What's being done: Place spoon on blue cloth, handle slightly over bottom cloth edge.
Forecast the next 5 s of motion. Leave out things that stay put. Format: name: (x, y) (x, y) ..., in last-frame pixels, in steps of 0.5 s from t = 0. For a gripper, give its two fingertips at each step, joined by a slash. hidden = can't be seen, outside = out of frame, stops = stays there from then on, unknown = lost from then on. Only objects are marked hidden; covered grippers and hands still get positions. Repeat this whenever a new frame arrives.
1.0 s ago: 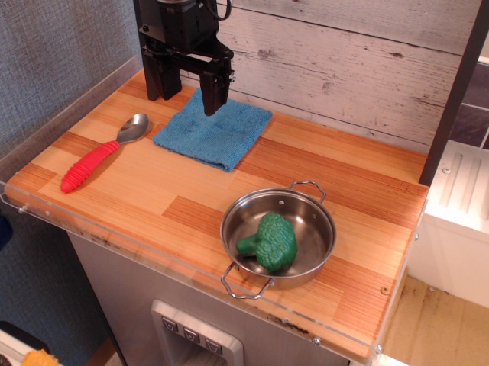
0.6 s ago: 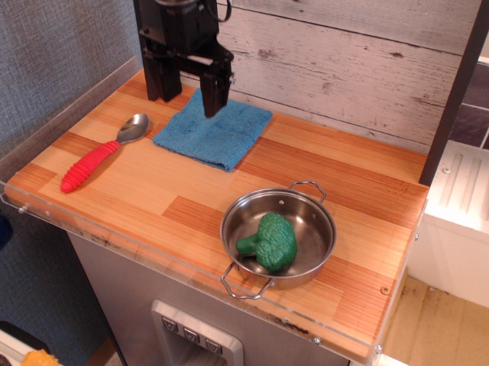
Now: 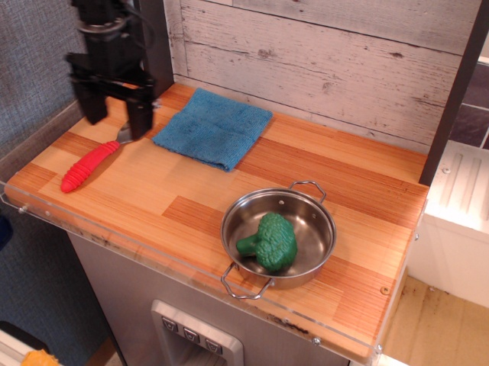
red-handled metal spoon: (104, 150) (104, 150) (104, 150) (104, 150) (99, 149) (125, 139) (205, 92) (205, 112) (208, 129) stops
black robot gripper: (96, 120)/(139, 137) (79, 129)/(121, 147) (70, 154)/(109, 171) (71, 164)/(109, 179) (72, 162)/(96, 173) (99, 152)/(123, 162) (179, 105)/(203, 115) (181, 114)/(207, 122) (176, 119)/(215, 129) (169, 121)/(210, 135) (173, 125)/(215, 142)

